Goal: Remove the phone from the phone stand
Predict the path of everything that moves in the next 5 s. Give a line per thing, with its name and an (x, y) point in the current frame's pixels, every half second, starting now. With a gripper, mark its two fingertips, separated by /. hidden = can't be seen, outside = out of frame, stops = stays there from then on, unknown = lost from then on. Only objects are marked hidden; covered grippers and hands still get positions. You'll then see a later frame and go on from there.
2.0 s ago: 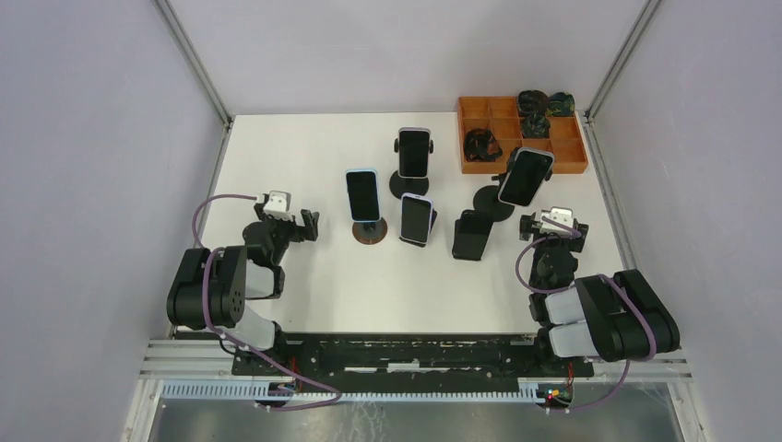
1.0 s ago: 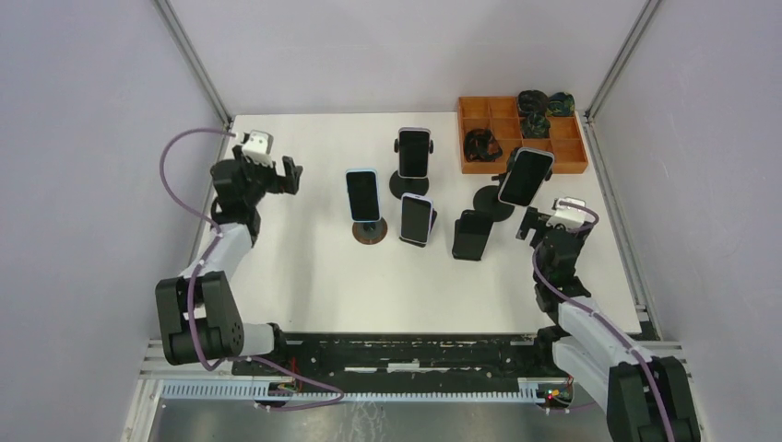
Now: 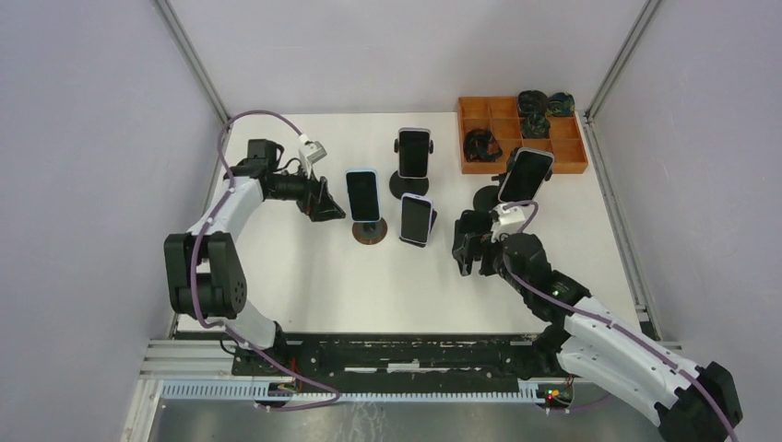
phone with light blue case: (363, 195) (363, 195) (363, 188) (356, 200) (348, 216) (347, 225) (353, 222) (364, 210) (361, 204) (353, 199) (342, 196)
phone stand with round wooden base: (367, 216) (367, 216) (370, 211) (363, 224) (354, 240) (351, 250) (355, 251) (361, 243) (354, 239) (345, 238) (335, 237)
robot's left gripper: (334, 199)/(345, 214) (352, 199)/(361, 210) (362, 202)/(363, 204) (348, 223)/(348, 226) (341, 236)/(341, 239) (344, 241)/(344, 244) (346, 225)/(346, 254) (311, 198)/(319, 227) (334, 213)/(335, 244) (342, 220)/(339, 249) (342, 225)/(340, 246)
robot's right gripper: (454, 252)/(486, 244) (416, 254)/(444, 237) (398, 250)/(422, 230) (373, 236)/(390, 215) (357, 233)/(366, 215) (352, 230)/(353, 226) (360, 226)/(360, 225) (373, 208)/(373, 207) (370, 204)/(370, 203) (356, 205)/(355, 204) (347, 201)/(346, 200)

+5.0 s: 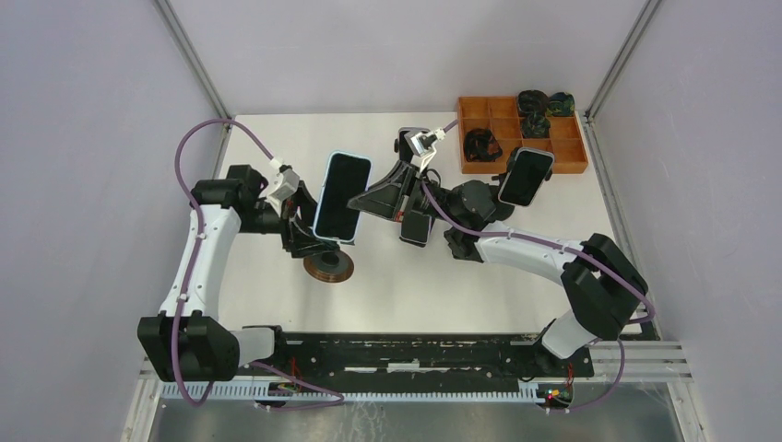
phone with light blue case: (342, 197) (343, 193) (341, 198) (336, 210) (340, 208) (341, 210) (346, 208) (350, 206) (351, 191) (382, 170) (374, 221)
phone stand with round wooden base: (335, 237) (336, 232) (338, 236) (336, 249) (338, 247) (338, 249) (340, 250) (342, 251) (343, 251) (343, 246) (315, 203)
robot's left gripper: (342, 225)/(340, 246) (342, 232)/(341, 241) (344, 245)/(344, 245) (345, 242)/(343, 260) (345, 253)/(345, 253) (342, 258)/(342, 258) (346, 261)/(346, 261) (347, 260)/(347, 260) (348, 259)/(348, 259) (344, 253)/(344, 253) (318, 210)/(318, 210)
robot's right gripper: (347, 202)/(346, 201) (348, 200)/(348, 199) (346, 204)/(346, 203) (342, 215)/(342, 213) (344, 212)/(345, 211) (343, 221)/(345, 215) (346, 218)/(351, 211) (349, 209)/(354, 202) (352, 190)/(353, 188) (384, 169)/(385, 168) (375, 222)/(376, 222)

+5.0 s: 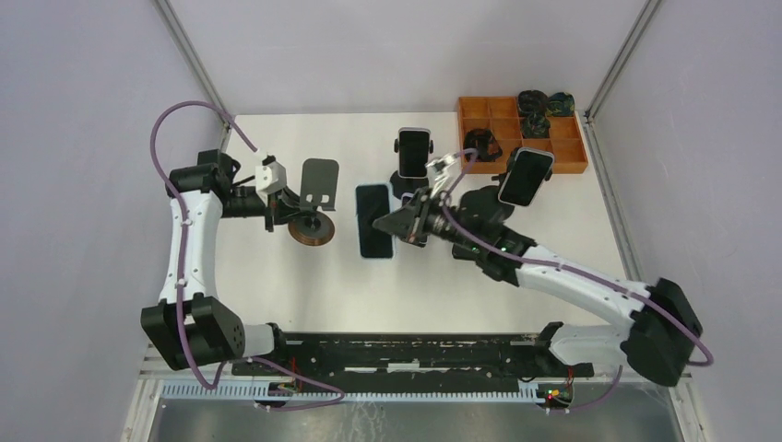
phone with light blue case: (374, 221) (346, 288) stops
phone stand with round wooden base: (315, 203) (315, 204) (320, 212) (326, 219) (331, 227) (342, 235) (353, 242) (351, 242) (337, 223) (333, 204) (331, 199)
robot's left gripper: (318, 211)/(318, 211) (317, 209)/(317, 209) (320, 218)/(320, 218) (322, 221)/(322, 221) (334, 232)/(334, 232) (340, 238)/(339, 252) (341, 227)/(338, 263) (343, 230)/(343, 230) (335, 216)/(335, 216) (332, 186)/(332, 186) (333, 183)/(332, 193)
robot's right gripper: (376, 220)/(378, 220) (347, 285)/(349, 285) (341, 283)/(344, 284) (336, 263)/(364, 262) (351, 225)/(365, 207) (346, 224)/(346, 224) (355, 229)/(355, 229) (351, 233)/(351, 232) (372, 230)/(390, 205) (395, 235)/(421, 217) (403, 240)/(432, 227)

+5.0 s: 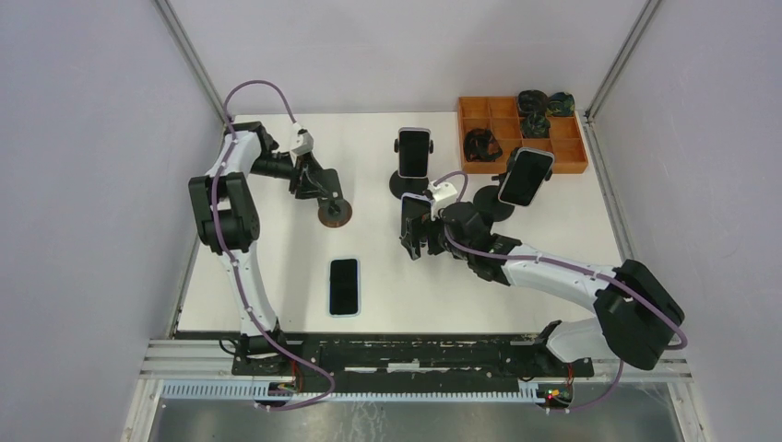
phone with lavender case: (415, 219) (415, 219) (411, 216) (394, 233) (373, 248) (364, 253) (358, 255) (356, 252) (362, 251) (380, 244) (388, 288)
black folding phone stand: (418, 227) (418, 227) (412, 226) (394, 244) (364, 261) (352, 271) (345, 273) (342, 271) (341, 271) (338, 269) (339, 262)
robot's left gripper: (332, 180)/(331, 195) (315, 168)/(317, 195) (319, 213)/(328, 228) (327, 227)/(335, 246) (329, 231)/(330, 261) (343, 244)/(339, 271) (348, 257)/(346, 271) (345, 263)/(345, 265) (345, 263)/(345, 264) (342, 260)/(342, 261) (342, 250)/(342, 251)
robot's right gripper: (403, 240)/(432, 227) (404, 229)/(433, 218) (409, 215)/(419, 211) (396, 225)/(399, 223) (370, 248)/(370, 246) (362, 256)/(361, 254) (354, 259)/(353, 257) (355, 248)/(355, 247) (356, 238)/(356, 237) (381, 228)/(381, 226) (384, 281)/(386, 280)

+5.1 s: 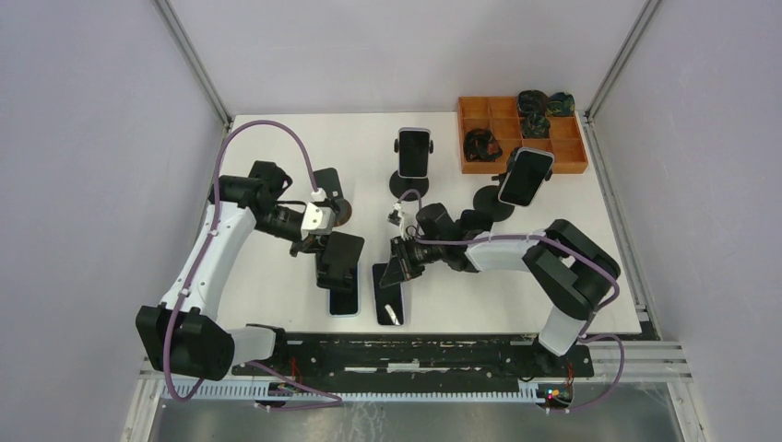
black folding phone stand: (340, 261) (340, 261) (341, 260) (341, 260) (358, 248) (375, 235) (373, 228) (379, 229) stops
robot's left gripper: (342, 250)/(342, 251) (342, 250)/(342, 251) (344, 250)/(343, 251) (345, 249)/(344, 250) (347, 240)/(343, 258) (340, 215)/(338, 253) (334, 210)/(337, 247) (334, 210)/(338, 247) (333, 210)/(338, 247) (316, 179)/(335, 212) (316, 184)/(335, 214)
robot's right gripper: (382, 283)/(383, 282) (374, 273)/(390, 269) (376, 243)/(399, 231) (360, 269)/(362, 253) (347, 261)/(347, 261) (381, 237)/(381, 237) (373, 227)/(373, 227) (380, 232)/(384, 225) (391, 223)/(409, 194) (441, 252)/(470, 234) (461, 262)/(491, 253)

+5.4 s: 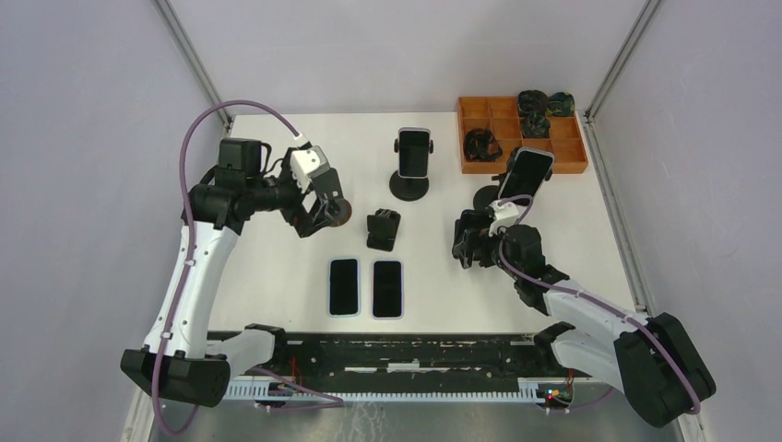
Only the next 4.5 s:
black phone: (472, 234) (461, 240) (450, 245) (435, 248) (417, 252) (400, 255) (390, 249) (389, 249) (408, 245) (428, 240)
black folding phone stand: (468, 239) (456, 246) (443, 254) (427, 260) (406, 266) (388, 271) (376, 268) (370, 270) (366, 269) (362, 269)
robot's left gripper: (316, 189)/(334, 219) (323, 198)/(338, 229) (328, 223)/(340, 254) (339, 231)/(349, 261) (364, 241)/(368, 272) (374, 242)/(375, 269) (374, 254)/(374, 263) (371, 262)/(371, 262) (370, 260)/(369, 260) (360, 255)/(360, 256)
robot's right gripper: (455, 247)/(485, 238) (458, 242)/(471, 237) (451, 247)/(454, 245) (428, 259)/(430, 257) (415, 265)/(415, 262) (393, 272)/(392, 269) (381, 267)/(380, 264) (382, 262)/(382, 258) (391, 253)/(391, 251) (423, 240)/(424, 238)

